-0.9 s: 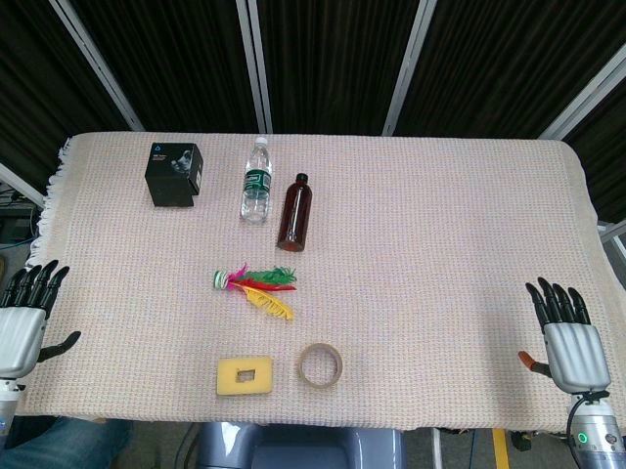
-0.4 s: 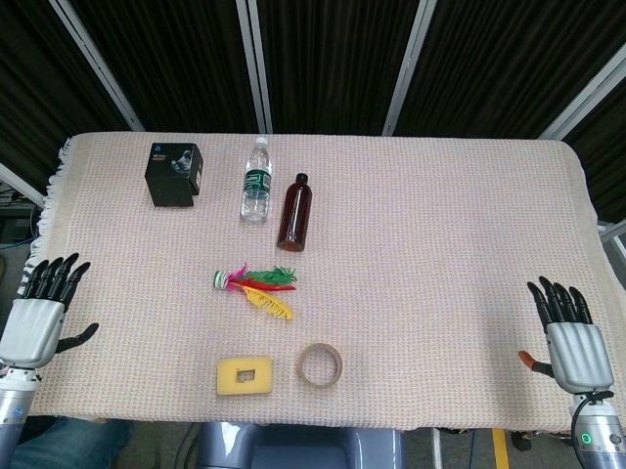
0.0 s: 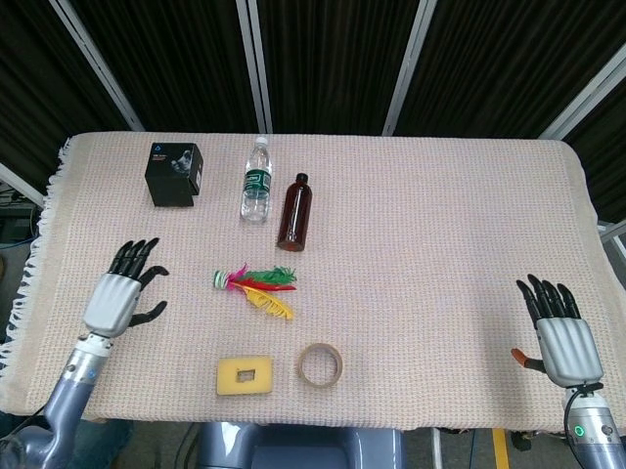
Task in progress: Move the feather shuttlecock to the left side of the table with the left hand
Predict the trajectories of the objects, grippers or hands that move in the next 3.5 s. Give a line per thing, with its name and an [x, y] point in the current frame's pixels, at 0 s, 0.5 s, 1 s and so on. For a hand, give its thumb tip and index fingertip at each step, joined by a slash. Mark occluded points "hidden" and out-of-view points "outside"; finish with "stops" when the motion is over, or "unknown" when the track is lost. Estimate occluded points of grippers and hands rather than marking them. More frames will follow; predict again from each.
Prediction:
colorful feather shuttlecock: [254, 287] [254, 287] [254, 289] [248, 287] [182, 285] [147, 295] [135, 296] [129, 293]
left robot hand: [165, 303]/[168, 274] [243, 290]/[246, 269] [265, 292]/[268, 277] [267, 289]/[269, 278] [192, 287]/[190, 280] [139, 296]/[138, 291] [127, 312]/[124, 277] [101, 328]/[85, 271]
right robot hand: [513, 350]/[517, 280] [517, 347]/[524, 278] [522, 345]/[530, 276] [523, 345]/[531, 275] [522, 345]/[530, 276] [516, 346]/[521, 278] stops

